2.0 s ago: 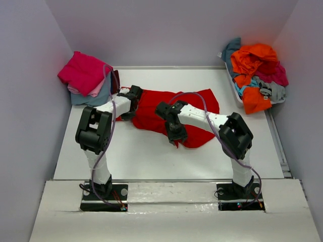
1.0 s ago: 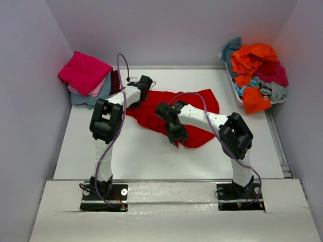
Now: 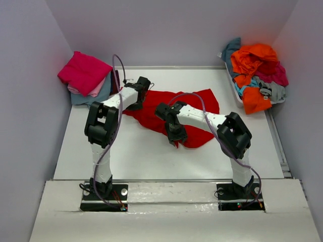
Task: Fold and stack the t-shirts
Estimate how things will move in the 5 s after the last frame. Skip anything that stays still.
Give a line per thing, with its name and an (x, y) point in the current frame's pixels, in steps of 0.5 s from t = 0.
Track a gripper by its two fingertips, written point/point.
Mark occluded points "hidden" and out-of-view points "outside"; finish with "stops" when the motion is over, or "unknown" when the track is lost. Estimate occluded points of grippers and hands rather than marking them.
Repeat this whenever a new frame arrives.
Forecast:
left gripper: (129, 110)/(142, 108) (124, 108)/(138, 103) (118, 110)/(132, 102) (113, 116)/(128, 105) (113, 115)/(129, 104) (112, 117)/(127, 106) stops

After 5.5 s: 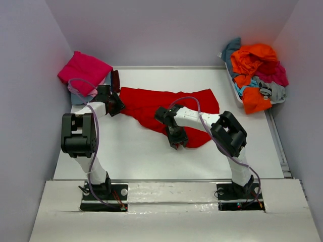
red t-shirt: (172, 114) (172, 114) (172, 114) (172, 114) (172, 114) (171, 114) (170, 114) (168, 115) (164, 118) (163, 121) (166, 120)
left gripper: (113, 116)/(125, 106) (114, 116)/(124, 108) (116, 113)/(122, 108) (117, 109)/(121, 105) (117, 107)/(120, 104) (116, 108)/(119, 105) (113, 114)/(116, 111) (110, 122)/(112, 120) (108, 128)/(110, 125) (107, 129)/(109, 126) (108, 123)/(111, 119)
right gripper: (175, 149)/(185, 147) (175, 149)/(185, 147) (174, 148)/(185, 146) (173, 146)/(184, 144) (176, 146)/(182, 145) (178, 147)/(181, 146) (181, 141)/(184, 140) (188, 137)/(191, 136) (198, 143)/(201, 142) (203, 147)/(206, 147) (197, 139)/(200, 140)

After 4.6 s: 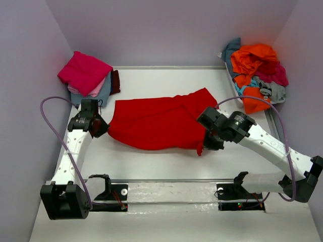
red t-shirt: (163, 122) (166, 120) (168, 117) (168, 116) (169, 115) stops
left gripper: (107, 129)/(109, 126) (108, 122)/(111, 119) (108, 119)/(111, 116) (109, 114)/(112, 111) (113, 107)/(116, 104) (115, 108)/(123, 103) (111, 111)/(129, 103) (111, 112)/(130, 106) (111, 114)/(129, 108) stops
right gripper: (204, 148)/(207, 148) (197, 136)/(200, 137) (202, 124)/(205, 125) (205, 115)/(208, 116) (205, 114)/(208, 115) (205, 115)/(208, 116) (204, 113)/(207, 115) (203, 106)/(206, 107) (201, 99)/(205, 100) (196, 100)/(203, 102) (193, 104)/(206, 108)

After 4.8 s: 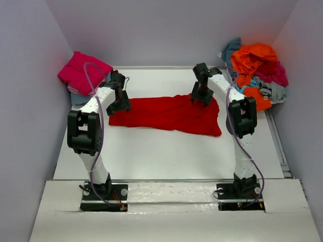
right gripper: (192, 102)/(206, 105) (194, 109)/(206, 112) (195, 115)/(205, 118) (193, 117)/(202, 120) (194, 116)/(203, 118) (195, 116)/(203, 118) (196, 117)/(203, 118) (196, 115)/(201, 117) (195, 107)/(199, 108) (191, 102)/(195, 103) (184, 101)/(192, 103)

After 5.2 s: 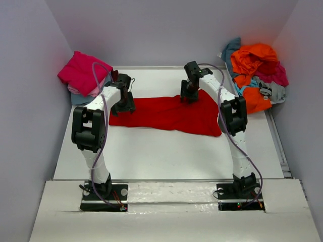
left gripper: (115, 115)/(134, 111) (116, 115)/(134, 111) (116, 116)/(135, 112) (116, 116)/(135, 113) (116, 116)/(135, 113) (117, 121)/(135, 119) (123, 126)/(140, 124) (124, 120)/(142, 118) (127, 112)/(144, 111) stops
right gripper: (181, 101)/(191, 102) (180, 96)/(191, 98) (183, 100)/(194, 102) (185, 104)/(197, 106) (184, 103)/(195, 105) (186, 96)/(197, 98) (187, 96)/(198, 98) (192, 95)/(202, 98) (192, 96)/(202, 99) (193, 111)/(204, 114) (195, 120)/(205, 123)

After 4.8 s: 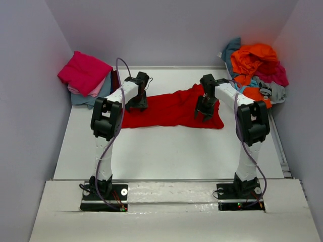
red t-shirt: (170, 109) (169, 112) (168, 113) (168, 114) (168, 114) (169, 114) (169, 114) (169, 114) (169, 115) (167, 116) (163, 118)
left gripper: (128, 111)/(144, 110) (126, 116)/(143, 115) (125, 120)/(142, 119) (124, 123)/(141, 122) (124, 125)/(141, 124) (124, 128)/(141, 127) (124, 120)/(141, 119) (125, 119)/(142, 118) (126, 122)/(142, 121) (127, 125)/(143, 124) (128, 133)/(144, 131)
right gripper: (195, 117)/(205, 121) (197, 123)/(206, 127) (196, 121)/(206, 126) (196, 115)/(207, 120) (198, 110)/(208, 115) (199, 105)/(209, 110) (201, 109)/(211, 114) (203, 114)/(213, 119) (202, 117)/(213, 121) (200, 116)/(210, 120) (197, 107)/(206, 111)

